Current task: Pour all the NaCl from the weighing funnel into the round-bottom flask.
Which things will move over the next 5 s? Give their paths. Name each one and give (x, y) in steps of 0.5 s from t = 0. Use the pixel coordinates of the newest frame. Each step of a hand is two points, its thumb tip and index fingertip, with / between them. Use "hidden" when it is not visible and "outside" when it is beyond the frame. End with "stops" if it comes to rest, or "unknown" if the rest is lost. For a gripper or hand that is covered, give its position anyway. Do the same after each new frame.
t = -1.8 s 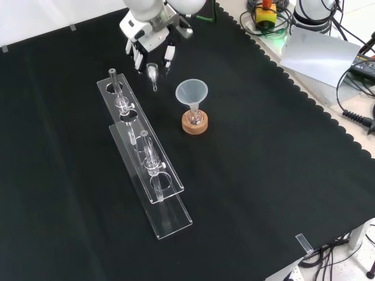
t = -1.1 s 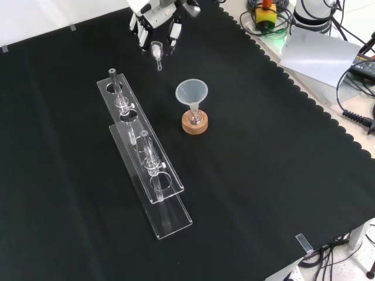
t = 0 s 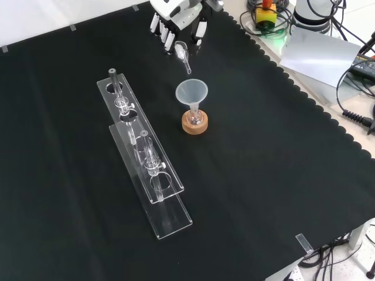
glass weighing funnel: (182, 54) (184, 59) (184, 60) (185, 62) (185, 56) (186, 54) (183, 61) (183, 64) stops
white NaCl powder: (180, 52) (182, 57) (182, 58) (183, 59) (183, 54) (185, 52) (182, 60) (182, 63) stops
five-fingered robot hand: (196, 51)/(168, 53) (198, 56)/(170, 59) (198, 57)/(170, 61) (198, 58)/(171, 63) (199, 52)/(171, 56) (201, 50)/(172, 54) (197, 57)/(170, 63) (197, 59)/(169, 66) stops

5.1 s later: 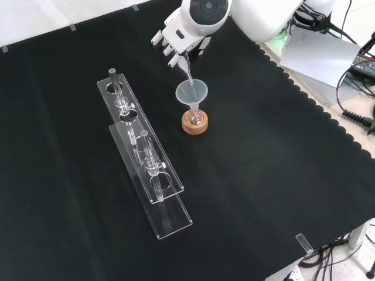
white NaCl powder: (184, 65) (184, 66) (187, 75) (193, 105) (196, 120) stops
five-fingered robot hand: (198, 59)/(169, 68) (196, 57)/(168, 66) (196, 56)/(168, 65) (196, 56)/(169, 65) (196, 56)/(171, 66) (197, 56)/(172, 67) (198, 57)/(174, 69) (199, 57)/(175, 70) (200, 58)/(177, 71) (201, 59)/(178, 72) (202, 60)/(179, 74)

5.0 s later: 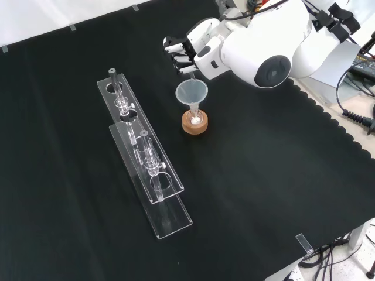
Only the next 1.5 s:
glass weighing funnel: (192, 67) (191, 66) (188, 63) (185, 60)
five-fingered robot hand: (202, 60)/(179, 74) (201, 59)/(178, 72) (199, 55)/(174, 66) (198, 53)/(171, 62)

